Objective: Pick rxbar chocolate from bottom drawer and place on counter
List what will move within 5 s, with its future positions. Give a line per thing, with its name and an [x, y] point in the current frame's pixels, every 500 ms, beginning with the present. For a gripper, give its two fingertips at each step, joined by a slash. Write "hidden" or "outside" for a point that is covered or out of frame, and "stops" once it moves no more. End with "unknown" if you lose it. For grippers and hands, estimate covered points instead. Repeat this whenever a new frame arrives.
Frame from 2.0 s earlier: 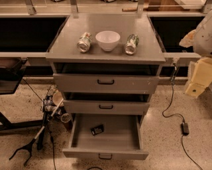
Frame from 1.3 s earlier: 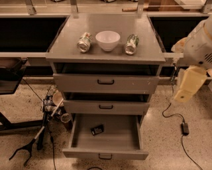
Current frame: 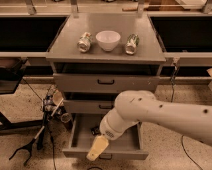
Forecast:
robot gripper: [90, 159]/[91, 151] [87, 155]/[88, 148] [86, 150]/[86, 145] [82, 143]/[82, 140] [72, 133]/[74, 129] [61, 137]/[66, 129] [57, 137]/[62, 127] [56, 138]/[62, 128] [59, 140]/[64, 128] [65, 142]/[68, 129] [69, 143]/[71, 129]

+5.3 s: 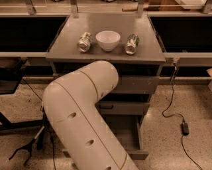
robot gripper: [72, 144]/[74, 129] [75, 144]/[76, 128] [79, 144]/[79, 127] [83, 144]/[82, 125] [86, 144]/[85, 124] [89, 143]/[88, 123] [92, 142]/[89, 121] [94, 141]/[90, 120] [96, 141]/[92, 120] [98, 141]/[93, 120] [99, 141]/[95, 122]

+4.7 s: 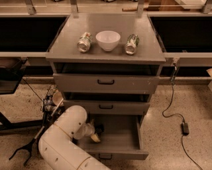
black rxbar chocolate bar: [97, 130] [98, 130] [98, 130] [96, 127] [95, 126] [96, 125] [99, 125] [101, 125] [106, 125] [109, 126] hidden
robot gripper: [98, 141]/[93, 121] [100, 140]/[96, 123] [100, 136]/[98, 127] [98, 131]/[97, 125] [97, 129]/[96, 125] [98, 128]/[97, 124] [100, 126]/[99, 124] [102, 126]/[101, 123] [106, 126]/[106, 124] [112, 126]/[112, 123] [123, 123]/[122, 121]

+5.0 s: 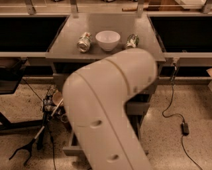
black rxbar chocolate bar: hidden hidden [144, 113] [150, 109] [154, 102] [156, 92] [159, 83] [159, 66] [154, 52] [148, 43] [146, 39]
robot gripper: [123, 123]/[122, 121] [135, 118]/[135, 115] [144, 114]/[144, 111] [150, 110]/[150, 107] [154, 103]/[154, 100] [158, 93]/[157, 90] [161, 84]/[160, 81] [161, 67]/[161, 64] [156, 53]/[155, 50] [150, 44]/[149, 41] [148, 39]/[147, 36]

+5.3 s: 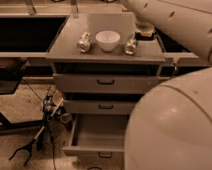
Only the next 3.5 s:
black rxbar chocolate bar: [145, 36] [148, 36] [151, 38] [152, 41] [151, 44] [152, 45] [152, 45] [152, 49]
robot gripper: [146, 36]/[146, 33] [150, 35]/[149, 33] [153, 37]/[152, 34] [153, 40]/[153, 37] [152, 43]/[152, 41] [153, 44]/[153, 42] [153, 44]/[153, 42] [148, 53]/[152, 41]

